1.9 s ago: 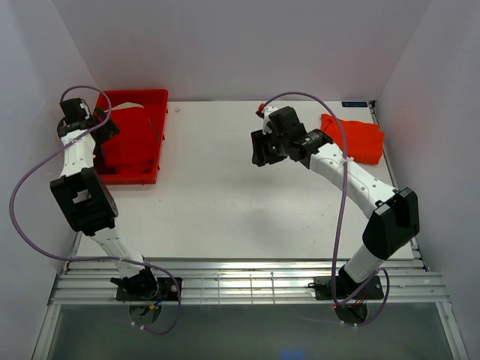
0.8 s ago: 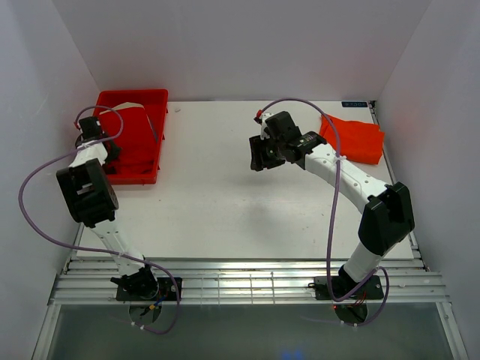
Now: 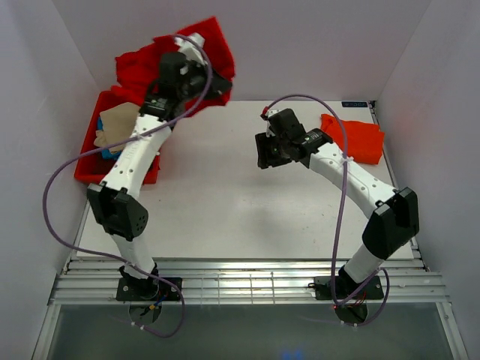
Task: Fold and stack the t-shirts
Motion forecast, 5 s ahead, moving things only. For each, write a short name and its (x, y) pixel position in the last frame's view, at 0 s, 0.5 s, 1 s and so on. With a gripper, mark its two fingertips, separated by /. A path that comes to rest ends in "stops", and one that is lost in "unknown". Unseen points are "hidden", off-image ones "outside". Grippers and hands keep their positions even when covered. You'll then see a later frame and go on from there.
red t-shirt: (175, 69) (278, 157) (280, 157) (278, 158) (273, 160) (267, 150) (220, 132) (222, 167) (225, 180) (224, 174) (240, 175)
robot's left gripper: (231, 84)/(231, 84) (253, 146)/(264, 144) (253, 134)/(261, 133) (222, 152)/(231, 150) (204, 153)/(213, 149) (193, 157)/(202, 152) (156, 131)/(165, 124) (209, 179)/(216, 176) (225, 196)/(233, 195) (219, 193)/(219, 193) (180, 138)/(180, 138)
robot's right gripper: (259, 164)/(271, 161) (274, 166)/(289, 164) (268, 144)/(280, 143) (245, 137)/(257, 135) (240, 163)/(250, 161) (228, 120)/(228, 120) (265, 80)/(265, 80) (272, 191)/(272, 191) (265, 181)/(265, 181) (269, 170)/(269, 170) (289, 127)/(289, 127)

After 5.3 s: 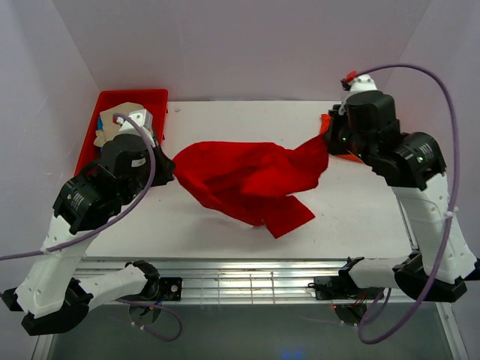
red t-shirt: (251, 178) (251, 203) (243, 203) (239, 203) (239, 203) (239, 202) (239, 202) (239, 202) (239, 202) (238, 197) (247, 165)
robot's left gripper: (175, 163)/(175, 163) (174, 185)/(174, 185) (161, 161)/(166, 160) (165, 164)/(165, 164) (153, 194)/(162, 191) (157, 191)/(162, 189) (160, 191)/(160, 191) (157, 182)/(157, 182) (157, 177)/(157, 177) (156, 154)/(156, 154) (173, 102)/(173, 102)
robot's right gripper: (325, 136)/(325, 136) (333, 165)/(333, 165) (315, 139)/(318, 139) (301, 148)/(321, 147) (296, 174)/(314, 173) (296, 179)/(314, 178) (297, 184)/(314, 184) (297, 198)/(314, 197) (308, 205)/(308, 205) (310, 152)/(310, 152) (319, 83)/(319, 83)

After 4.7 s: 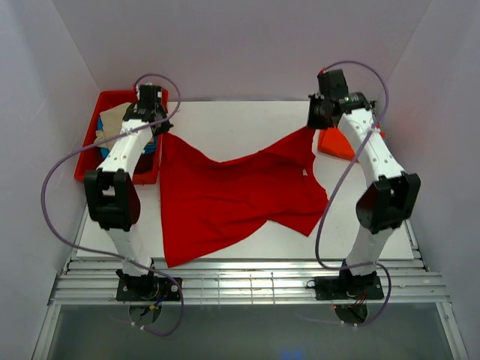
red t-shirt: (237, 194) (252, 150) (257, 154) (250, 163) (253, 160) (256, 153) (260, 119) (264, 85) (262, 82) (251, 140) (245, 174)
robot's left gripper: (164, 130)/(164, 130) (169, 97)/(169, 97) (174, 112)/(174, 112) (176, 118)/(176, 118) (138, 94)/(138, 94) (140, 92)/(140, 92) (167, 110)/(167, 110) (168, 29)/(168, 29) (146, 48)/(146, 48) (175, 187)/(175, 187) (176, 211)/(176, 211)
robot's right gripper: (310, 126)/(310, 126) (330, 68)/(330, 68) (317, 96)/(317, 96) (299, 123)/(299, 123) (349, 78)/(349, 78) (350, 78)/(350, 78) (318, 97)/(318, 97) (328, 14)/(328, 14) (352, 9)/(352, 9) (293, 164)/(293, 164) (295, 198)/(295, 198)

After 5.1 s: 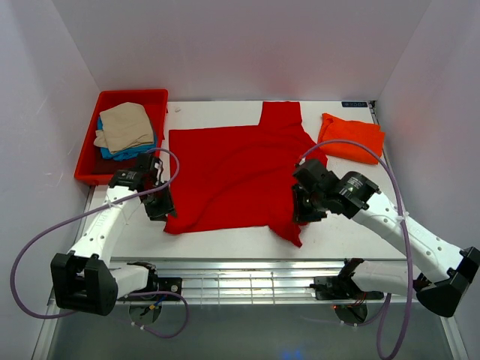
red t-shirt: (245, 176) (249, 180) (249, 181) (249, 181) (249, 181) (249, 181) (249, 181) (249, 181) (249, 181) (248, 184) (247, 188)
robot's left gripper: (169, 218)/(176, 216) (173, 168)/(173, 168) (197, 159)/(197, 159) (201, 172)/(201, 172) (201, 175)/(201, 175) (200, 176)/(200, 176) (199, 174)/(199, 174) (241, 170)/(241, 170) (262, 197)/(262, 197) (260, 208)/(260, 208) (257, 215)/(257, 215)
robot's right gripper: (293, 219)/(297, 219) (300, 186)/(303, 186) (316, 157)/(316, 157) (311, 128)/(311, 128) (315, 136)/(315, 136) (321, 147)/(321, 147) (335, 150)/(335, 150) (332, 138)/(332, 138) (315, 135)/(315, 135) (307, 144)/(307, 144) (311, 143)/(311, 143)

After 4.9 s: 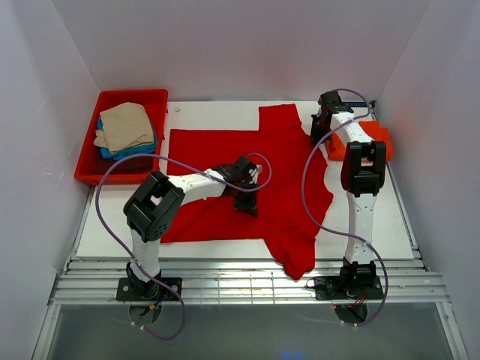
robot's left gripper: (257, 216)/(257, 216) (264, 168)/(272, 169) (181, 138)/(188, 136) (176, 128)/(184, 126) (169, 131)/(176, 129) (172, 135)/(179, 133) (170, 135)/(176, 133) (169, 133)/(176, 131) (170, 131)/(170, 131) (171, 132)/(171, 132) (168, 144)/(168, 144)
robot's right gripper: (313, 144)/(313, 144) (303, 114)/(313, 116) (297, 114)/(306, 116) (293, 116)/(302, 119) (289, 119)/(298, 123) (285, 120)/(294, 123) (286, 120)/(294, 123) (286, 121)/(294, 124) (287, 123)/(295, 125) (295, 120)/(295, 120) (298, 112)/(298, 112)

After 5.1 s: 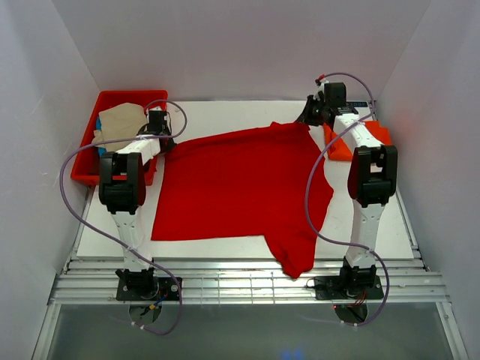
red t-shirt: (247, 191) (247, 197) (247, 200) stops
robot's left gripper: (167, 147)/(167, 147) (165, 147)/(165, 147) (171, 166)/(171, 166) (168, 174)/(168, 174) (159, 174)/(161, 174) (154, 173)/(164, 170) (167, 169)/(173, 167) stops
robot's right gripper: (299, 121)/(299, 121) (300, 142)/(300, 142) (301, 155)/(301, 155) (302, 165)/(302, 165) (306, 173)/(306, 173) (309, 168)/(316, 168) (303, 148)/(309, 148) (312, 147)/(318, 147) (312, 160)/(318, 160) (314, 157)/(319, 157) (313, 153)/(318, 153)

